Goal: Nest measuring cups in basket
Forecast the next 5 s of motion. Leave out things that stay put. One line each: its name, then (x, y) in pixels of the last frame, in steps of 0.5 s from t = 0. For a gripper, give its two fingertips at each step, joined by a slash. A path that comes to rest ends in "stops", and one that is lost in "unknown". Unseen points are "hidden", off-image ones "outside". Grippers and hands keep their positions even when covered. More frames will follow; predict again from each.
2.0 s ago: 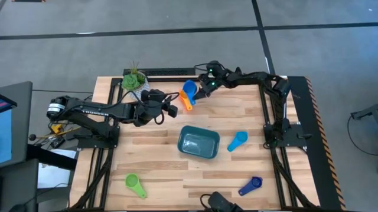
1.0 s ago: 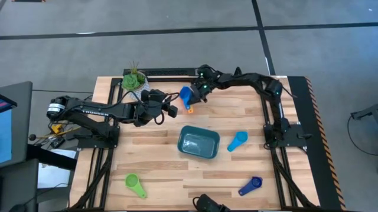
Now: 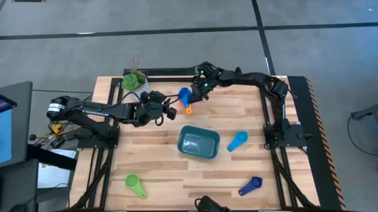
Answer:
robot's left gripper: (168, 96)/(171, 97) (168, 95)/(171, 97) (167, 96)/(169, 98) (167, 95)/(169, 97) (167, 95)/(169, 97) (166, 95)/(169, 97) (164, 97)/(167, 98) (159, 97)/(162, 98) (162, 94)/(165, 96) stops
robot's right gripper: (187, 102)/(189, 103) (200, 105)/(201, 105) (197, 92)/(198, 91) (187, 90)/(188, 89) (187, 90)/(187, 90) (187, 96)/(188, 96) (190, 98)/(190, 97) (189, 91)/(193, 88) (189, 92)/(191, 88) (188, 92)/(189, 90) (189, 91)/(189, 91)

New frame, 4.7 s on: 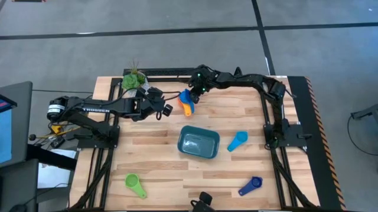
blue measuring cup: (187, 98) (195, 97) (204, 99) (212, 106) (216, 110) stops
robot's left gripper: (162, 93)/(165, 95) (161, 92)/(164, 94) (174, 92)/(176, 94) (184, 94)/(185, 97) (184, 91)/(185, 93) (184, 85)/(185, 88) (190, 85)/(191, 88) (188, 95)/(189, 97) (184, 90)/(185, 93) stops
robot's right gripper: (188, 94)/(189, 93) (190, 89)/(191, 89) (215, 98)/(215, 98) (219, 103)/(221, 102) (219, 105)/(222, 102) (219, 107)/(222, 104) (214, 114)/(216, 111) stops

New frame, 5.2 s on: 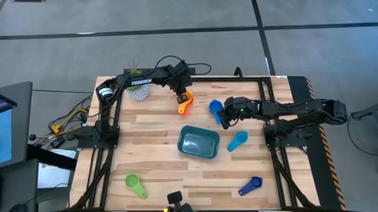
yellow measuring cup: (185, 100) (186, 105) (188, 106) (187, 107) (186, 108) (185, 108) (185, 108) (194, 104) (208, 98) (223, 91) (230, 91)
red measuring cup: (186, 102) (187, 108) (188, 109) (188, 110) (187, 110) (187, 111) (187, 110) (187, 109) (188, 107) (188, 105) (188, 104)
robot's left gripper: (185, 91)/(185, 91) (186, 96)/(186, 96) (188, 97)/(188, 97) (189, 98)/(189, 98) (189, 100)/(189, 100) (189, 100)/(189, 100) (190, 101)/(190, 101) (192, 98)/(192, 98) (190, 93)/(190, 94) (186, 95)/(186, 97) (193, 93)/(193, 96)
robot's right gripper: (216, 114)/(217, 113) (215, 117)/(216, 115) (195, 105)/(196, 103) (191, 109)/(191, 105) (194, 110)/(193, 104) (193, 108)/(192, 106) (193, 110)/(191, 106) (193, 108)/(192, 107) (195, 102)/(195, 102) (221, 96)/(221, 96) (234, 103)/(234, 103)

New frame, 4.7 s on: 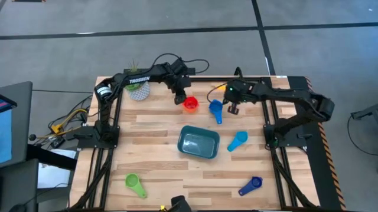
blue measuring cup: (216, 110) (216, 110) (216, 110) (216, 110) (215, 108) (208, 102) (202, 96) (199, 90) (203, 84) (202, 84) (196, 89)
yellow measuring cup: (229, 88) (231, 94) (233, 98) stops
robot's left gripper: (187, 96)/(187, 98) (194, 95)/(194, 98) (196, 95)/(196, 97) (191, 101)/(192, 104) (185, 103)/(186, 105) (187, 103)/(187, 105) (193, 98)/(194, 100) (193, 96)/(194, 99) (193, 93)/(195, 97) (193, 93)/(194, 96) (189, 98)/(189, 98)
robot's right gripper: (230, 98)/(230, 98) (234, 104)/(235, 103) (230, 103)/(233, 98) (215, 100)/(216, 96) (216, 105)/(218, 100) (216, 100)/(217, 100) (211, 83)/(212, 83) (207, 83)/(208, 83) (211, 78)/(211, 78) (208, 81)/(208, 81) (203, 87)/(204, 86)

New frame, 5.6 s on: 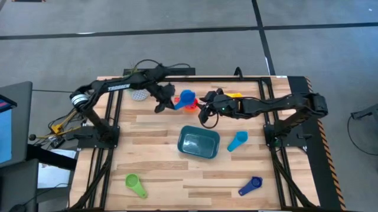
robot's left gripper: (176, 108)/(176, 108) (175, 106)/(175, 106) (174, 108)/(174, 108) (174, 106)/(173, 108) (171, 101)/(170, 105) (173, 117)/(173, 118) (177, 114)/(177, 114) (179, 96)/(179, 97) (172, 108)/(172, 109) (178, 97)/(178, 97) (173, 101)/(173, 101)
robot's right gripper: (196, 104)/(200, 99) (200, 105)/(204, 100) (201, 106)/(205, 101) (201, 106)/(205, 101) (203, 107)/(207, 102) (210, 110)/(213, 107) (210, 111)/(212, 108) (210, 111)/(213, 108) (210, 112)/(212, 109) (208, 111)/(211, 108) (206, 104)/(209, 101)

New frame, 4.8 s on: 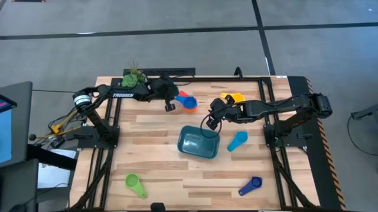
robot's left gripper: (175, 94)/(175, 94) (176, 102)/(176, 102) (176, 102)/(176, 102) (178, 100)/(178, 100) (176, 103)/(176, 103) (179, 98)/(179, 99) (175, 104)/(175, 104) (179, 98)/(179, 98) (183, 95)/(183, 95) (172, 107)/(172, 107) (183, 110)/(183, 110)
robot's right gripper: (209, 111)/(211, 108) (199, 95)/(200, 94) (194, 95)/(194, 94) (196, 94)/(197, 93) (195, 95)/(195, 95) (191, 100)/(191, 99) (191, 98)/(191, 98) (191, 100)/(191, 100) (190, 100)/(190, 100) (198, 96)/(198, 95) (211, 104)/(212, 104)

